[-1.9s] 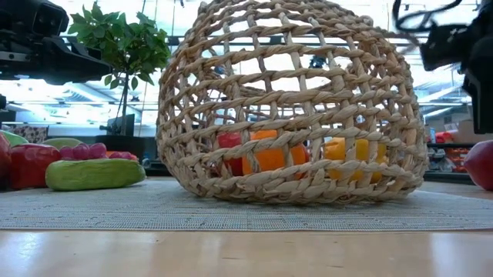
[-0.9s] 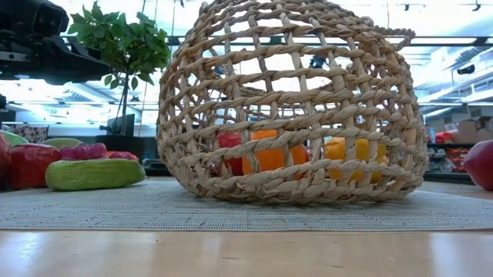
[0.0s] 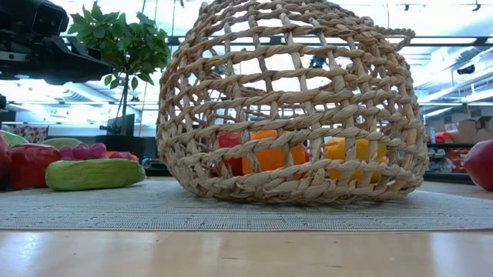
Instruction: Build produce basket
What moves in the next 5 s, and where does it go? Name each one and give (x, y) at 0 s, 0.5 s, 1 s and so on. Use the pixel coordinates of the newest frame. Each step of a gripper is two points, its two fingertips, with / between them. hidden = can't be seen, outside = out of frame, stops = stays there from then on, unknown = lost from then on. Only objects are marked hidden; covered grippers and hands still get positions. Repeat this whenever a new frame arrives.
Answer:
dark red onion: (490, 165) (490, 165) (490, 165) (490, 165) (490, 165) (490, 165) (490, 165) (490, 165) (486, 165) (482, 165) (474, 162)
robot's right gripper: outside outside outside/(295, 7) outside/(326, 3) outside/(405, 5) outside/(480, 85) outside/(479, 111) outside/(479, 129) outside/(481, 139) outside/(475, 153) outside/(465, 144)

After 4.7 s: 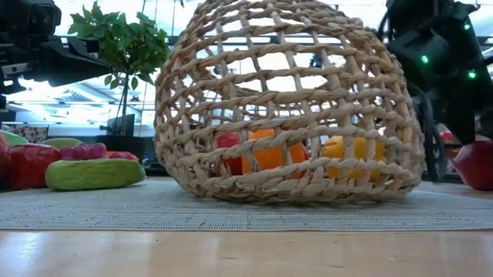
dark red onion: (481, 165) (469, 160) (457, 155) (436, 142) (430, 108) hidden hidden hidden hidden hidden hidden
woven wicker basket: (289, 102) (281, 101) (273, 100) stops
robot's right gripper: outside/(476, 151) outside/(465, 138) (473, 151)/(444, 138) (451, 149)/(423, 139) (421, 86)/(406, 97) (424, 3)/(407, 48) outside outside outside outside outside

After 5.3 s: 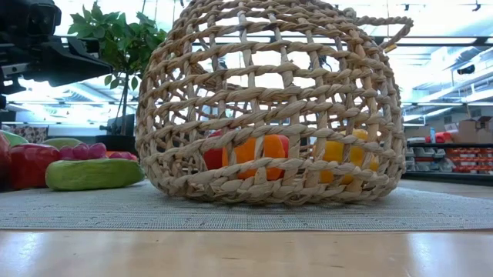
dark red onion: hidden hidden hidden hidden hidden (289, 53) (298, 72) (310, 75) (311, 72) (302, 68) (293, 65)
robot's right gripper: outside outside outside outside outside/(275, 23) (296, 30)/(291, 50) (294, 47)/(295, 73) (303, 58)/(302, 81) (308, 54)/(304, 79) (296, 47)/(294, 74) (291, 39)/(292, 70)

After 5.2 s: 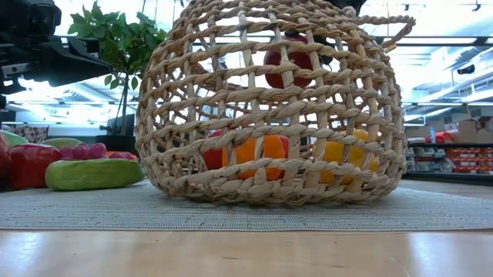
dark red onion: (290, 63) (258, 68) (287, 77) (335, 131) (337, 148) (333, 150) stops
woven wicker basket: (270, 100) (270, 100) (282, 99) (281, 99) (278, 100) stops
robot's right gripper: (287, 35)/(289, 67) (250, 40)/(255, 71) (279, 44)/(278, 89) (281, 50)/(286, 99) outside/(275, 30) outside outside/(341, 5) outside/(358, 5) outside/(374, 16) outside/(377, 39) (421, 4)/(378, 48)

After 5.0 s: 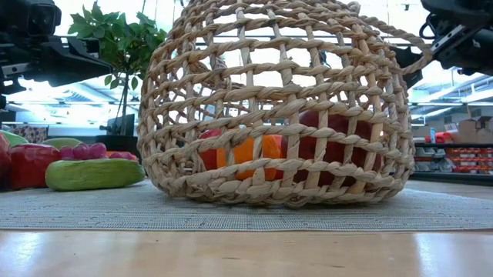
robot's left gripper: (110, 71)/(107, 72) (110, 71)/(107, 72) (109, 71)/(107, 72) (110, 71)/(107, 72) (122, 61)/(120, 62) (114, 50)/(112, 48) (120, 40)/(119, 38) (118, 79)/(116, 70) (107, 86)/(103, 69) (91, 90)/(81, 78) (91, 65)/(77, 55)
robot's right gripper: (421, 4)/(378, 48) (411, 29)/(375, 69) (419, 35)/(377, 71) stops

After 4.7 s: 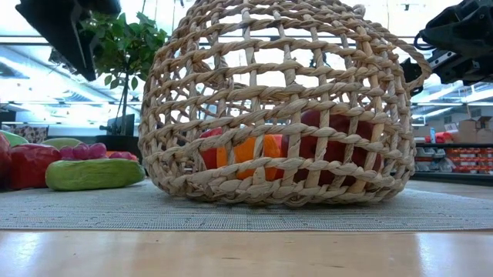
red pomegranate: (0, 160) (0, 160) (0, 160) (0, 160) (0, 160) (0, 160) (0, 160) (0, 160) (5, 146) (30, 73) hidden
robot's left gripper: (91, 81)/(79, 71) (88, 65)/(72, 55) (86, 61)/(67, 46) (74, 52)/(44, 34) (11, 93)/outside outside (17, 105)/outside (5, 141)/outside (9, 157)/outside (39, 119)/outside outside

